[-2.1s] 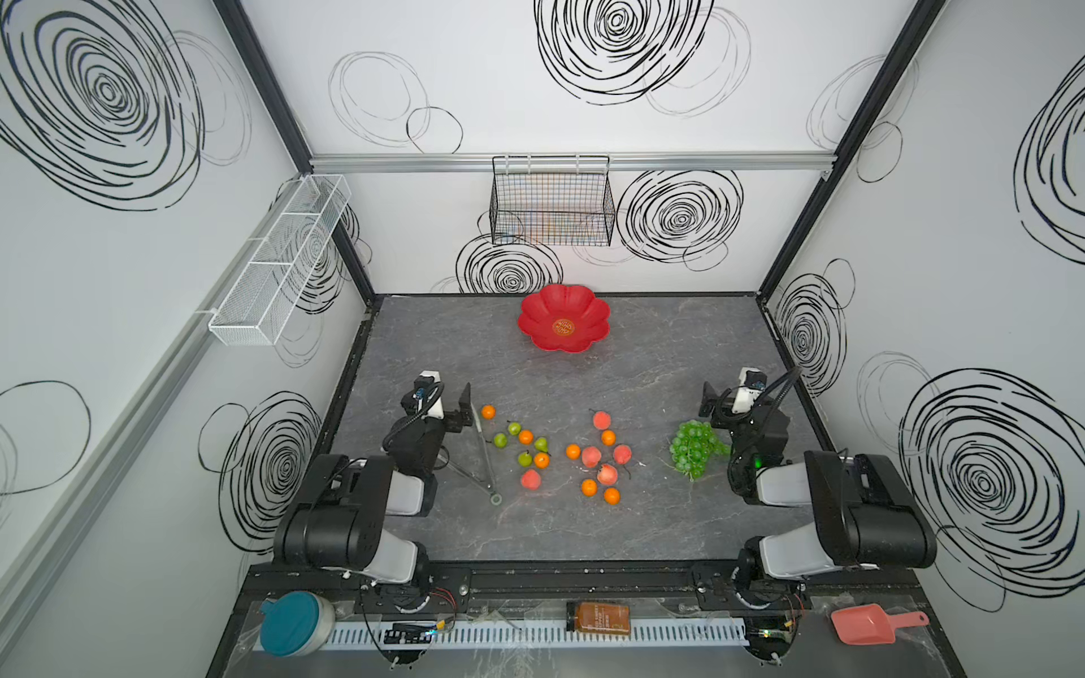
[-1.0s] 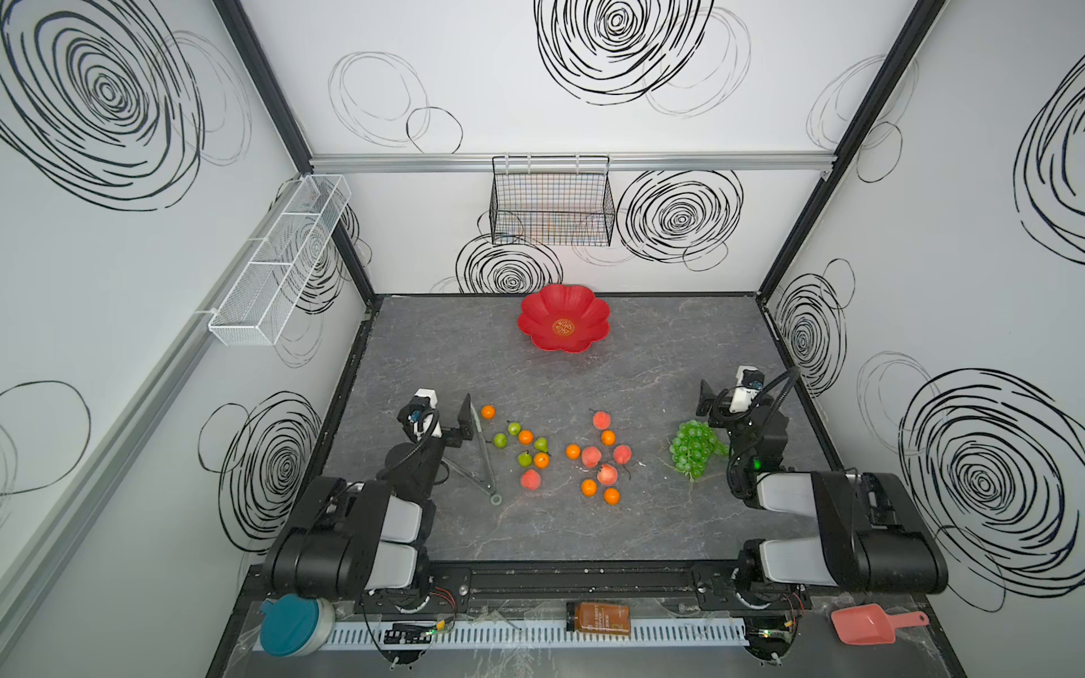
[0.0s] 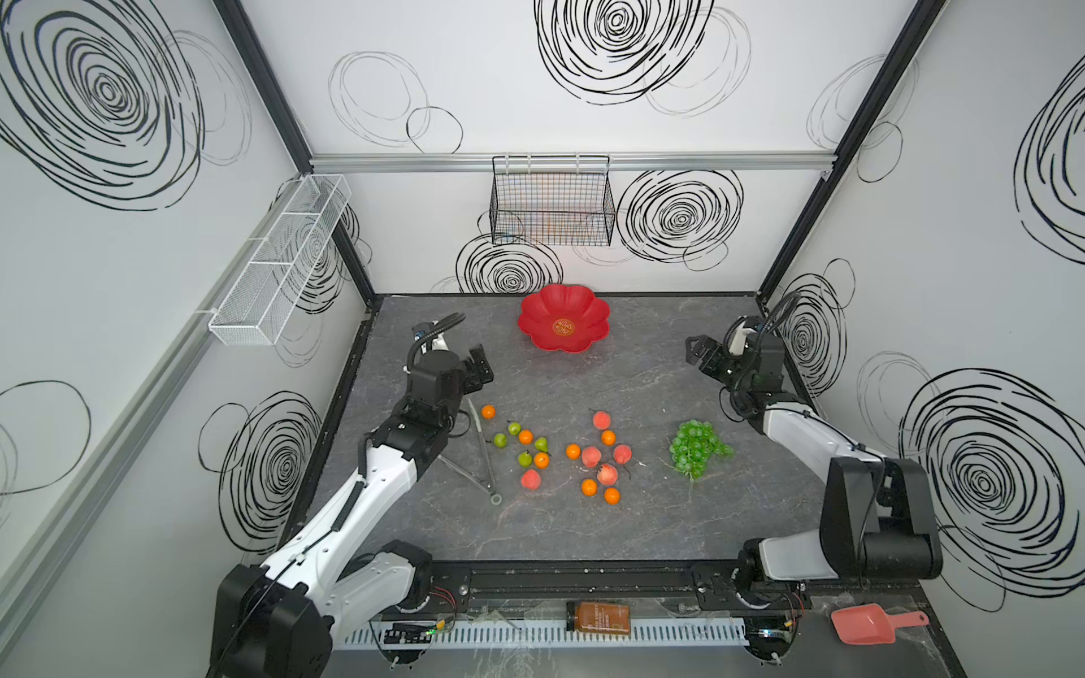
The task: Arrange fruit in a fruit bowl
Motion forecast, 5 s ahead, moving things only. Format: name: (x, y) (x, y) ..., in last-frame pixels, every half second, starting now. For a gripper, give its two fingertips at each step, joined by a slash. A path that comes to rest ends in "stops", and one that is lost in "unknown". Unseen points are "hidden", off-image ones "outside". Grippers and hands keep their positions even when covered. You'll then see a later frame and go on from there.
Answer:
red flower-shaped bowl: (565, 317) (565, 317) (565, 317) (563, 317) (561, 317) (557, 325) (593, 347) (583, 358) stops
left gripper: (458, 346)/(481, 346) (524, 312)/(534, 327) (527, 312)/(536, 330) (518, 314)/(528, 331) (511, 311)/(521, 329) (500, 307)/(512, 328) (552, 339)/(553, 359) (562, 361)/(561, 382) (572, 369)/(569, 391) (630, 440)/(614, 459) (649, 464)/(628, 484)
right gripper: (687, 347)/(705, 336) (622, 331)/(632, 315) (592, 336)/(604, 320) (583, 340)/(593, 325) (580, 346)/(588, 333) (584, 349)/(591, 339) (625, 367)/(630, 357) (621, 374)/(626, 364) (625, 374)/(637, 359) (674, 420)/(684, 402) (686, 456)/(700, 438)

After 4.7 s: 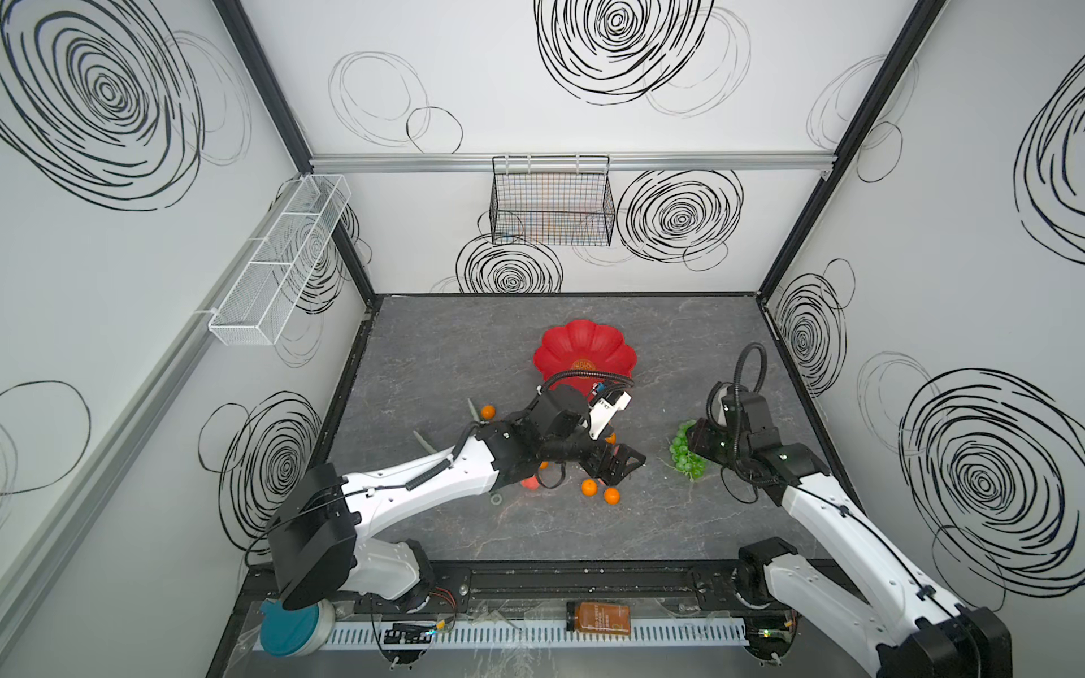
green grape bunch: (697, 447) (696, 447) (694, 446) (691, 443) (689, 440) (689, 438) (702, 429) (723, 401) (696, 366) (641, 350) (590, 359)
left gripper: (646, 458)/(626, 478) (651, 469)/(630, 488) (654, 477)/(632, 496) (653, 478)/(631, 497) (654, 479)/(632, 497) (650, 473)/(629, 492) (634, 443)/(616, 463) (625, 403)/(609, 422) (618, 374)/(604, 394) (591, 348)/(583, 370) (561, 337)/(556, 358)
right gripper: (687, 446)/(700, 427) (686, 463)/(700, 445) (684, 474)/(698, 458) (681, 472)/(692, 458) (679, 469)/(688, 458) (679, 467)/(688, 457) (690, 450)/(698, 440) (706, 414)/(715, 403) (684, 380)/(691, 369) (638, 363)/(642, 351) (589, 368)/(593, 356)

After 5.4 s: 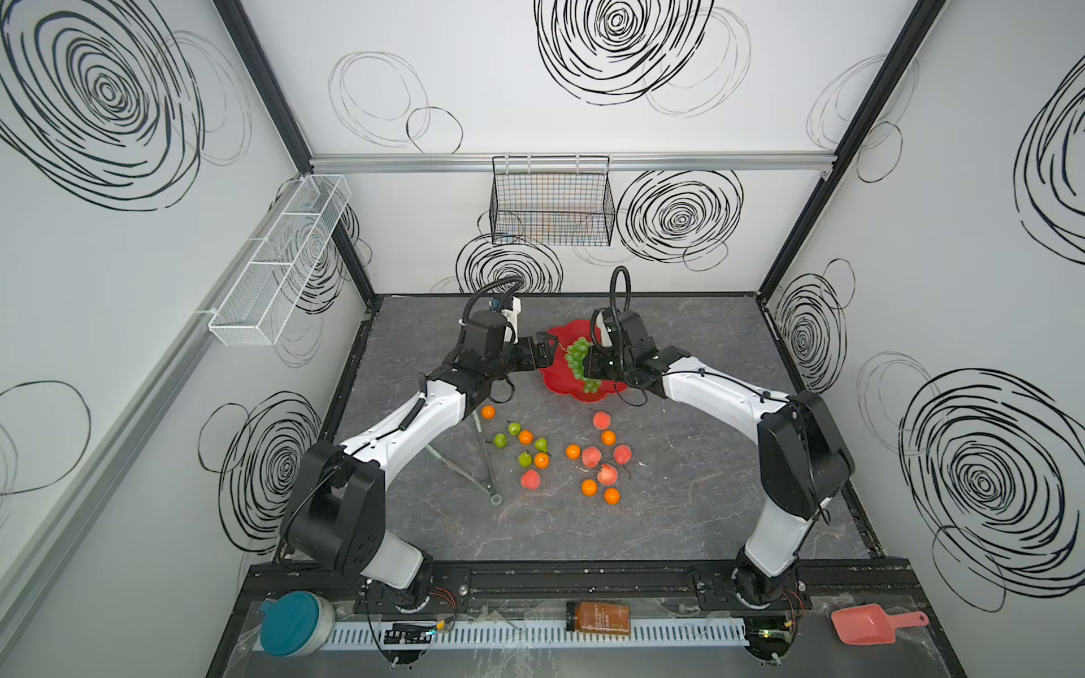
green grape bunch: (585, 363) (590, 358) (595, 354) (599, 352) stops
left gripper: (556, 339)/(553, 359) (563, 342)/(561, 362) (570, 345)/(570, 365) (572, 345)/(572, 365) (571, 372)/(566, 394) (571, 428)/(558, 453) (576, 471)/(559, 496) (577, 474)/(560, 500) (578, 473)/(561, 500) (575, 461)/(560, 489) (572, 417)/(560, 444)
right gripper: (583, 370)/(588, 358) (591, 360)/(596, 348) (599, 350)/(604, 338) (606, 344)/(612, 328) (603, 376)/(609, 357) (596, 431)/(599, 412) (599, 466)/(596, 447) (599, 478)/(596, 460) (598, 479)/(597, 461) (601, 473)/(599, 456) (613, 440)/(612, 422)

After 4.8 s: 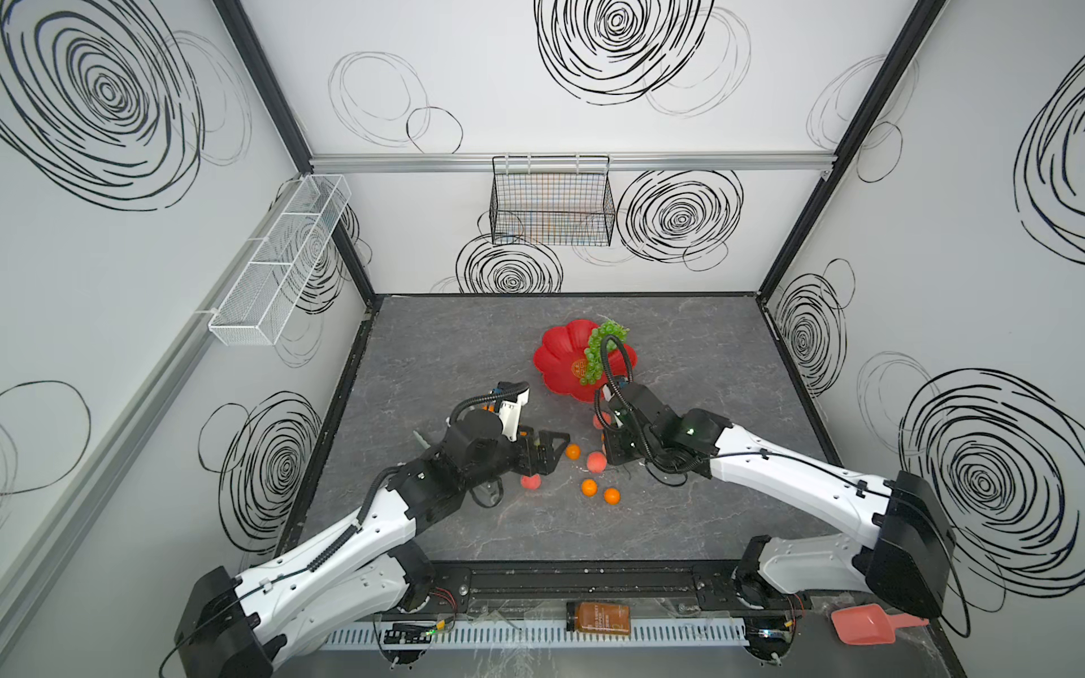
pink-yellow peach: hidden (629, 376) (604, 374) (572, 365) stops
left gripper: (570, 436)/(556, 464) (574, 390)/(566, 414) (571, 367)/(566, 390) (554, 366)/(551, 388) (549, 371)/(544, 394) (562, 398)/(553, 421) (581, 448)/(566, 474) (595, 480)/(578, 508) stops
right gripper: (607, 461)/(605, 444) (621, 408)/(623, 390) (604, 382)/(607, 363) (570, 370)/(572, 353) (575, 372)/(577, 355) (593, 376)/(596, 357) (609, 413)/(610, 392) (616, 445)/(615, 424) (618, 456)/(618, 436) (618, 462)/(621, 444) (617, 466)/(619, 449)

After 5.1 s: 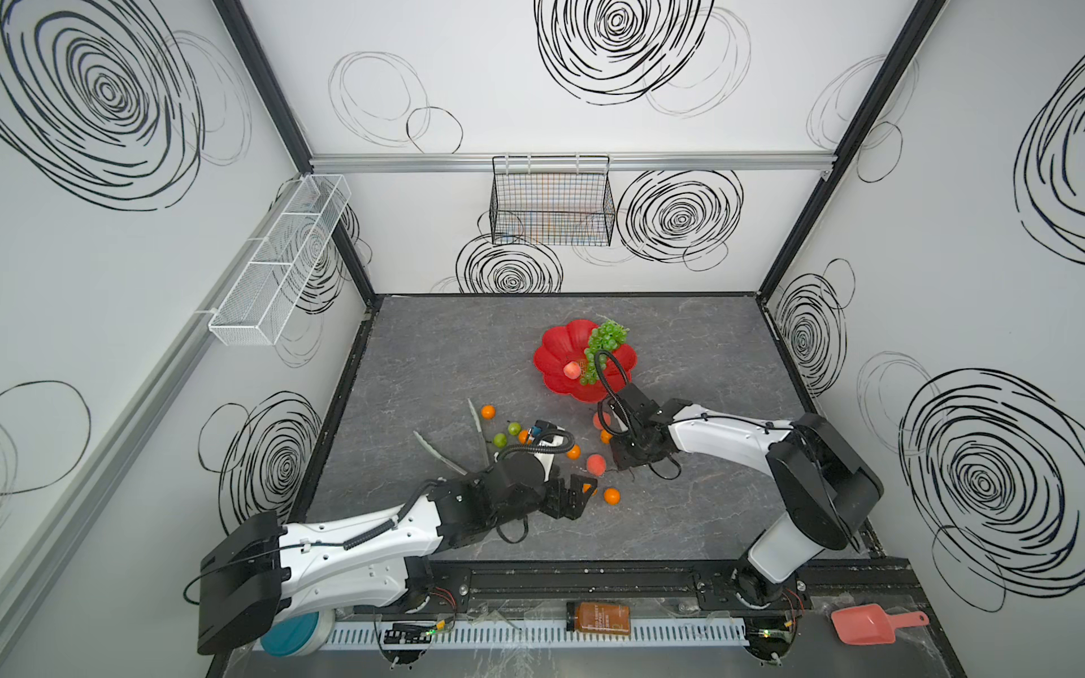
left gripper: (598, 481)/(581, 510) (598, 480)/(581, 510) (592, 469)/(576, 499) (572, 428)/(561, 455) (551, 389)/(545, 413) (541, 374)/(540, 396) (537, 366)/(539, 388) (536, 366)/(538, 388) (543, 386)/(535, 410) (565, 431)/(550, 459) (573, 444)/(558, 473)
right gripper: (617, 466)/(619, 449) (617, 467)/(619, 450) (618, 457)/(618, 440) (612, 422)/(610, 406) (588, 380)/(588, 363) (573, 367)/(576, 351) (566, 361)/(570, 346) (565, 361)/(570, 344) (584, 360)/(586, 341) (598, 410)/(598, 390) (598, 434)/(595, 413)

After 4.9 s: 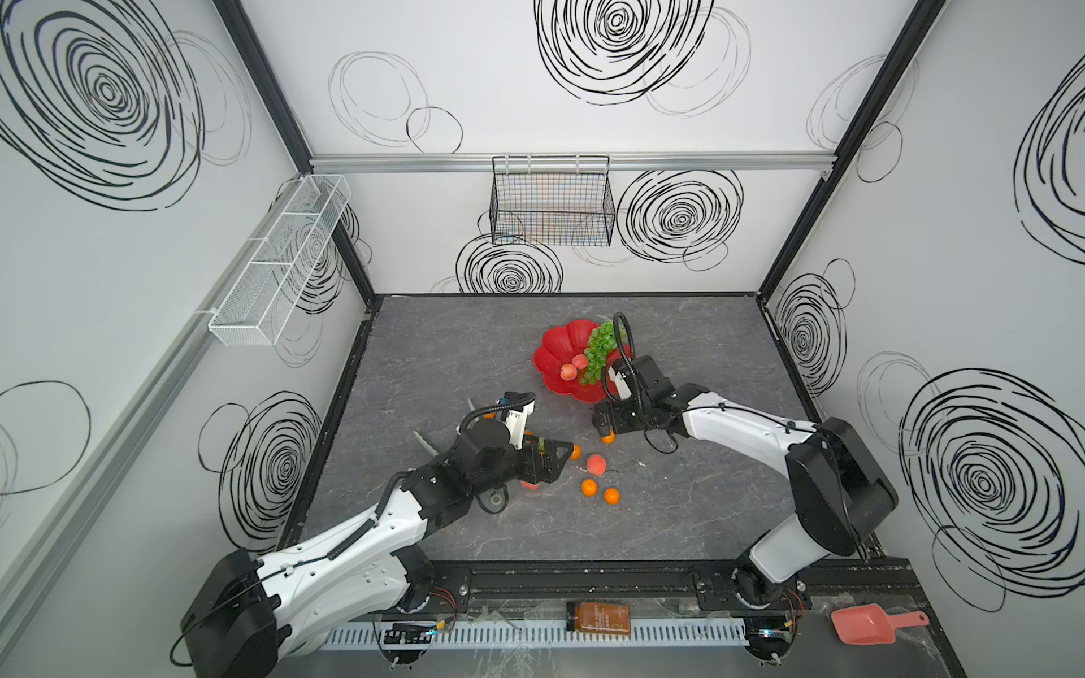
pink peach: (602, 420) hidden hidden hidden hidden hidden hidden hidden hidden hidden (565, 353)
left gripper: (573, 444)/(558, 473) (573, 444)/(558, 473) (573, 446)/(558, 475) (573, 446)/(558, 475) (579, 448)/(564, 477) (590, 446)/(576, 474) (567, 394)/(558, 419) (546, 366)/(542, 389) (536, 354)/(534, 376) stops
right gripper: (598, 434)/(595, 412) (595, 437)/(592, 417) (592, 434)/(590, 415) (593, 432)/(592, 415) (604, 427)/(603, 410) (622, 412)/(621, 395) (596, 380)/(595, 363) (569, 367)/(568, 350) (556, 361)/(556, 344) stops

